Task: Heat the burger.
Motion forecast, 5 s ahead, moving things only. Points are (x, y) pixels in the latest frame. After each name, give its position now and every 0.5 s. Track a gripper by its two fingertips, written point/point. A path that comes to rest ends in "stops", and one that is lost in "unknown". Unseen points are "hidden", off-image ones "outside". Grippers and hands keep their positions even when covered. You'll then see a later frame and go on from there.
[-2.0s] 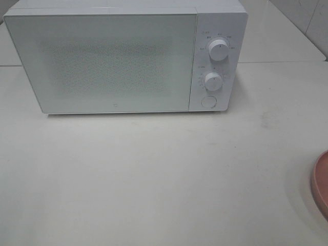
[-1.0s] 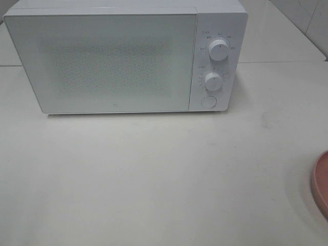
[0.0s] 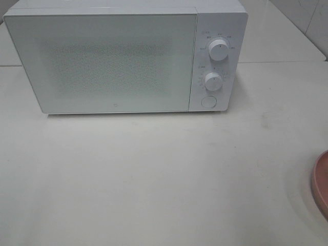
black robot gripper: outside (327, 78)/(327, 78) (313, 87)/(316, 87) (281, 98)/(286, 99) (247, 107)/(251, 108) (230, 103)/(234, 104) (234, 100)/(237, 102) (240, 110)/(241, 113) (239, 118)/(239, 122) (232, 118)/(232, 122) (219, 112)/(219, 116)

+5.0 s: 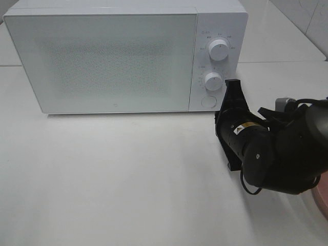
white microwave door: (107, 65) (107, 65) (107, 65) (107, 65) (107, 65) (102, 74) (89, 93) (74, 105) (70, 109) stops
black robot gripper: (219, 112)/(219, 116) (212, 101)/(212, 105) (209, 101)/(209, 105) (210, 100)/(210, 104) (208, 100)/(208, 104) (207, 100)/(207, 104) (207, 100)/(207, 103) (207, 100)/(207, 103) (206, 96)/(206, 100) (202, 118)/(203, 121) (199, 139)/(202, 142)

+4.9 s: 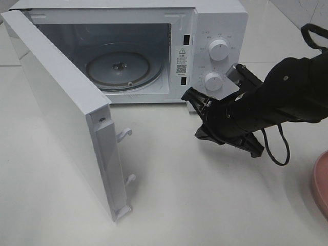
black robot gripper: (196, 135)/(198, 137) (218, 154)/(224, 155) (268, 162)/(286, 160) (295, 184)/(327, 179) (304, 198)/(327, 190) (292, 208)/(327, 195) (297, 211)/(327, 196) (317, 209)/(327, 196) (327, 210)/(327, 200) (327, 208)/(327, 200) (327, 198)/(327, 190)

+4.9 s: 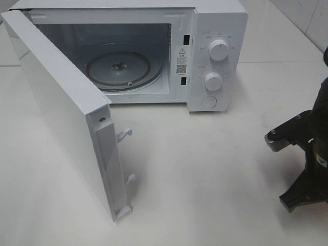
pink plate: hidden (327, 164) (317, 154) (303, 145) (266, 137) (240, 134) (224, 130) (211, 127) (205, 124) (190, 116) (175, 108)
burger: hidden hidden hidden (304, 121) (262, 116) (225, 110) (207, 107) (192, 104) (187, 103) (173, 96) (159, 89)
black robot gripper: (327, 201)/(327, 193) (327, 187)/(327, 179) (317, 178)/(318, 170) (306, 170)/(308, 162) (280, 163)/(281, 155) (260, 159)/(261, 151) (249, 153)/(251, 145) (242, 148)/(244, 140) (246, 142)/(248, 134) (231, 132)/(233, 124) (216, 121)/(218, 114)

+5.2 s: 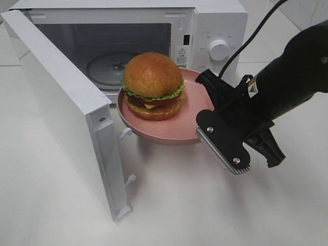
pink plate: (169, 105) (147, 95) (135, 94) (127, 86) (121, 78) (120, 73) (122, 70) (124, 67) (124, 65) stops
burger: (153, 86) (132, 76) (121, 76) (112, 68) (108, 59) (109, 54) (112, 51) (115, 48) (114, 47) stops
black robot gripper: (210, 117)/(212, 110) (184, 105)/(186, 98) (169, 101)/(171, 94) (155, 92)/(157, 86) (146, 84)/(148, 77) (142, 80)/(144, 74) (141, 78)/(143, 72) (140, 76)/(141, 71) (138, 75)/(140, 69) (136, 77)/(137, 68) (139, 90)/(138, 65)

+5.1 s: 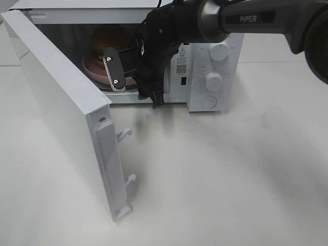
black robot gripper: (139, 92)/(138, 65) (144, 100)/(143, 63) (152, 101)/(153, 61) (168, 112)/(168, 69) (184, 121)/(187, 76) (201, 127)/(212, 85) (219, 134)/(238, 95) (263, 161)/(297, 119) outside outside outside

